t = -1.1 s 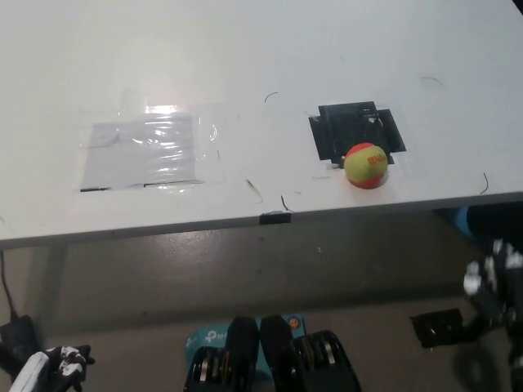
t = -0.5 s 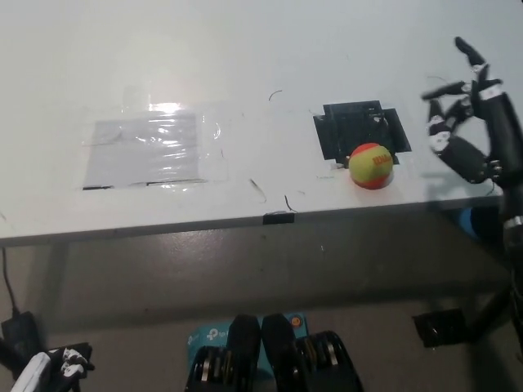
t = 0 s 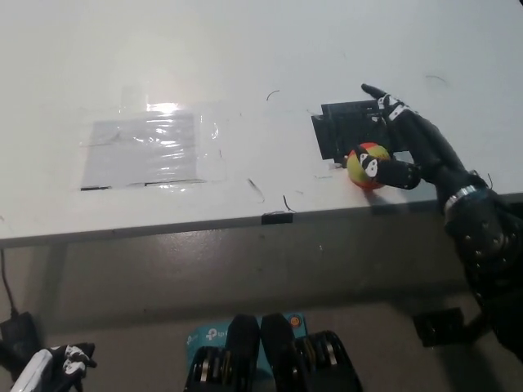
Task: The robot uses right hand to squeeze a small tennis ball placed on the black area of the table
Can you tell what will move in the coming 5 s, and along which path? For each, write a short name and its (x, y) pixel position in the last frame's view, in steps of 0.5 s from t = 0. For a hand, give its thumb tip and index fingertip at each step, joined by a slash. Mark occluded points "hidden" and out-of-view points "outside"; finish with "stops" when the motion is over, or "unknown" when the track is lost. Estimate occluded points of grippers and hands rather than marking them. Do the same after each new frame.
yellow and orange tennis ball: (369, 166) (369, 166) (369, 165) (369, 165) (373, 178) (387, 190) (421, 167) (434, 162) (442, 177) (456, 191) (448, 157)
left robot hand: (81, 389)/(95, 364) (87, 379)/(98, 359) (92, 369)/(103, 349) (96, 364)/(108, 346) (106, 356)/(121, 333) (108, 362)/(123, 336) (103, 380)/(120, 353) (106, 385)/(119, 362) (108, 383)/(120, 362) (108, 380)/(121, 358) (109, 377)/(120, 357)
right robot hand: (356, 147)/(363, 86) (340, 160)/(347, 104) (341, 168)/(354, 122) (344, 159)/(358, 129) (346, 162)/(353, 156) (362, 171)/(360, 164) (394, 151)/(400, 142) (416, 142)/(420, 134) (440, 153)/(435, 147) (467, 166)/(448, 163) (452, 131)/(430, 132)

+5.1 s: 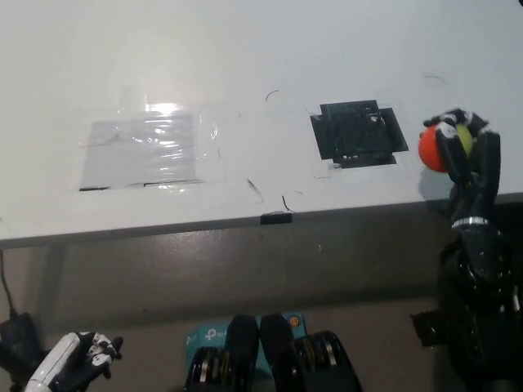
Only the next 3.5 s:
yellow and orange tennis ball: (445, 148) (398, 167) (379, 157) (386, 137) (381, 148) (377, 158) stops
right robot hand: (447, 122)/(425, 123) (373, 152)/(382, 145) (352, 151)/(359, 137) (357, 134)/(365, 115) (351, 147)/(358, 116) (346, 158)/(353, 106) (344, 157)/(355, 98) (341, 153)/(355, 86)

